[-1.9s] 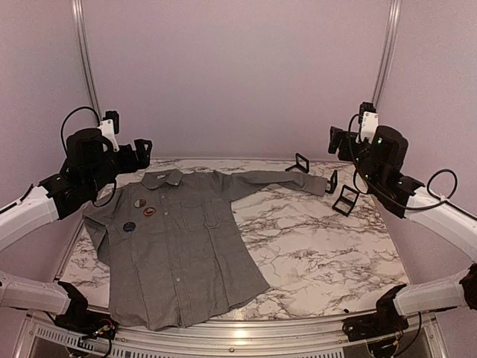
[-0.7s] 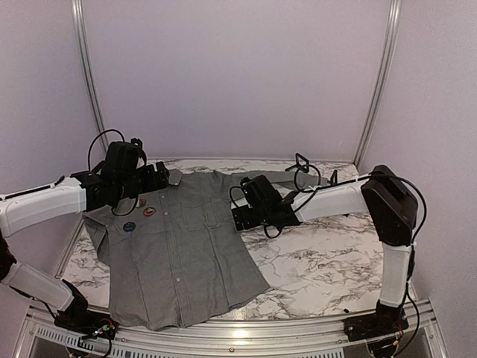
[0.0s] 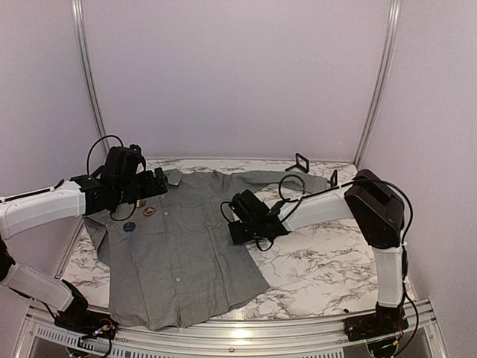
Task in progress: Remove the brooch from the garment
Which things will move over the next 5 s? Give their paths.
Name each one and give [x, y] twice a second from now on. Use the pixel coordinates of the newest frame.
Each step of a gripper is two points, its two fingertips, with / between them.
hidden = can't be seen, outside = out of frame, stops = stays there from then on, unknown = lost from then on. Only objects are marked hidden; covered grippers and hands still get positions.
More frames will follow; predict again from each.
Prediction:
grey button-up shirt: [183, 242] [188, 243] [205, 249] [210, 252] stops
round red brooch: [149, 212] [154, 213] [172, 216] [179, 219] [183, 220] stops
robot's left gripper: [139, 186]/[166, 179] [138, 190]/[165, 183] [144, 195]/[170, 188] [150, 201]/[175, 192] [152, 202]/[177, 194] [160, 219]/[186, 213] [164, 228]/[190, 221] [165, 223]/[190, 214] [164, 208]/[189, 198] [172, 215]/[195, 204] [172, 220]/[195, 209]
robot's right gripper: [233, 234]/[251, 228] [248, 233]/[248, 233] [267, 242]/[267, 242] [276, 251]/[276, 251] [277, 252]/[277, 252] [278, 258]/[278, 258] [271, 259]/[281, 257] [258, 237]/[279, 234] [258, 219]/[280, 218] [253, 214]/[274, 212] [254, 220]/[275, 218]

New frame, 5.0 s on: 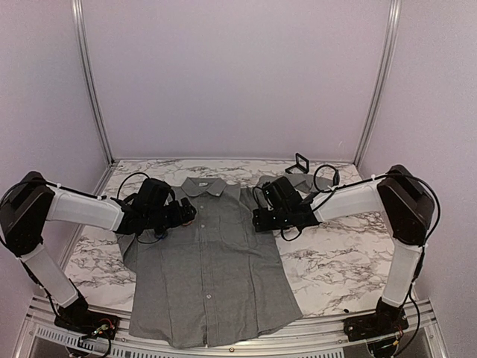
robot's left gripper: [172, 221]/[195, 210] [167, 234]/[190, 223] [167, 237]/[190, 226] [169, 243]/[191, 232] [158, 234]/[183, 222] [111, 247]/[129, 234] [116, 252]/[127, 243] [112, 234]/[112, 234] [80, 202]/[80, 202] [64, 205]/[78, 196] [81, 201]/[106, 187]
robot's right gripper: [254, 221]/[275, 219] [253, 232]/[274, 229] [252, 235]/[273, 232] [255, 243]/[276, 240] [265, 246]/[286, 243] [239, 222]/[260, 217] [231, 227]/[251, 222] [236, 236]/[255, 230] [237, 236]/[256, 231] [238, 236]/[258, 231] [243, 238]/[262, 232]

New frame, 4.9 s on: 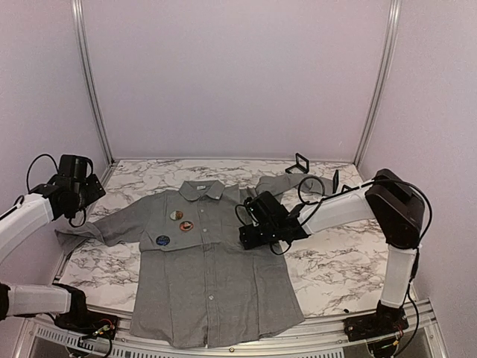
grey button-up shirt: [207, 256] [207, 256] [207, 256] [207, 256] [208, 257] [210, 259] [211, 262] [213, 266] stops
round red brooch: [186, 226] [186, 226] [186, 226] [187, 226] [187, 227] [189, 230] [193, 235] [197, 240] stops
robot's left gripper: [73, 203]/[97, 187] [127, 212]/[154, 206] [166, 236]/[193, 236] [171, 241]/[198, 241] [174, 243]/[197, 243] [189, 255]/[197, 256] [189, 265]/[198, 267] [181, 245]/[193, 245] [162, 228]/[175, 226] [157, 229]/[170, 227] [158, 231]/[171, 228]
robot's right gripper: [241, 238]/[261, 233] [254, 222]/[275, 218] [262, 224]/[282, 221] [261, 234]/[279, 230] [268, 233]/[275, 232] [284, 242]/[284, 242] [289, 253]/[295, 252] [250, 216]/[270, 213] [212, 227]/[231, 219] [209, 237]/[226, 228] [209, 239]/[225, 230]

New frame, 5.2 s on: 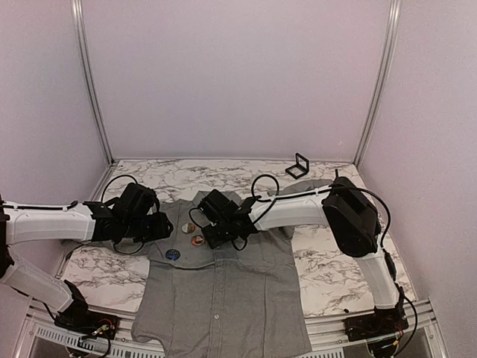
round red brooch: [198, 240] [198, 240] [198, 239] [193, 237] [190, 234] [188, 234] [188, 234] hidden hidden [180, 226] [186, 228]
robot's left gripper: [159, 230]/[172, 227] [165, 232]/[177, 228] [176, 238]/[188, 233] [179, 236]/[192, 230] [180, 233]/[193, 227] [179, 231]/[186, 229] [178, 233]/[189, 230] [175, 232]/[187, 228] [178, 230]/[179, 230] [179, 229]/[180, 229] [183, 232]/[189, 231]
robot's right gripper: [209, 238]/[225, 230] [210, 237]/[218, 233] [213, 231]/[213, 231] [200, 218]/[200, 218] [196, 219]/[196, 219] [195, 219]/[195, 219] [192, 222]/[192, 222] [183, 220]/[183, 220] [186, 221]/[186, 221] [200, 224]/[200, 224] [202, 225]/[202, 225]

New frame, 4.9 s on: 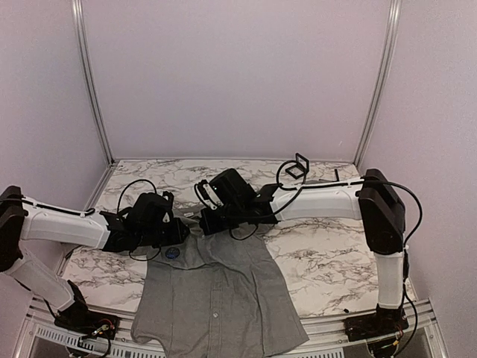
robot's left gripper: [183, 232]/[189, 231] [183, 233]/[188, 232] [185, 233]/[185, 233] [186, 229]/[186, 229] [189, 227]/[189, 227] [190, 225]/[190, 225] [188, 224]/[188, 224] [189, 225]/[189, 225] [187, 226]/[194, 223] [184, 233]/[191, 231] [186, 230]/[191, 228]
robot's right gripper: [202, 224]/[202, 224] [204, 225]/[204, 225] [205, 225]/[205, 225] [212, 227]/[212, 227] [216, 220]/[218, 220] [208, 222]/[227, 215] [200, 236]/[221, 225] [198, 240]/[217, 230] [207, 236]/[207, 236] stops

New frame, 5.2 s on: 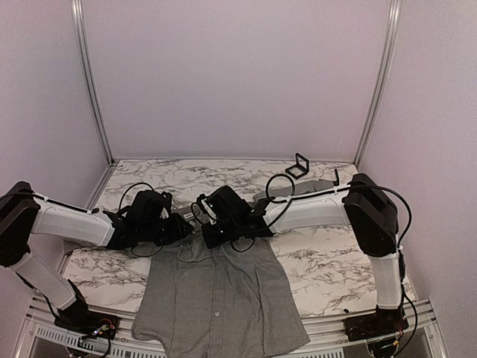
round red brooch: [192, 225] [192, 225] [196, 228] [204, 239] [208, 242] [207, 242] [206, 242] [204, 240] [197, 231] [195, 225] [197, 225]
robot's left gripper: [187, 231]/[192, 228] [190, 230]/[190, 230] [191, 226]/[192, 226] [202, 238]/[202, 238] [206, 237]/[206, 237] [206, 237]/[206, 237] [202, 241]/[203, 241] [203, 239]/[203, 238] [199, 235]/[206, 228] [186, 228]/[194, 218] [191, 226]/[195, 219]
robot's right gripper: [206, 235]/[206, 235] [208, 235]/[208, 235] [213, 229]/[213, 229] [213, 225]/[213, 224] [214, 219]/[224, 214] [211, 228]/[227, 215] [212, 251]/[226, 231] [214, 246]/[221, 236] [209, 235]/[209, 235] [205, 230]/[206, 230] [205, 230]/[205, 230]

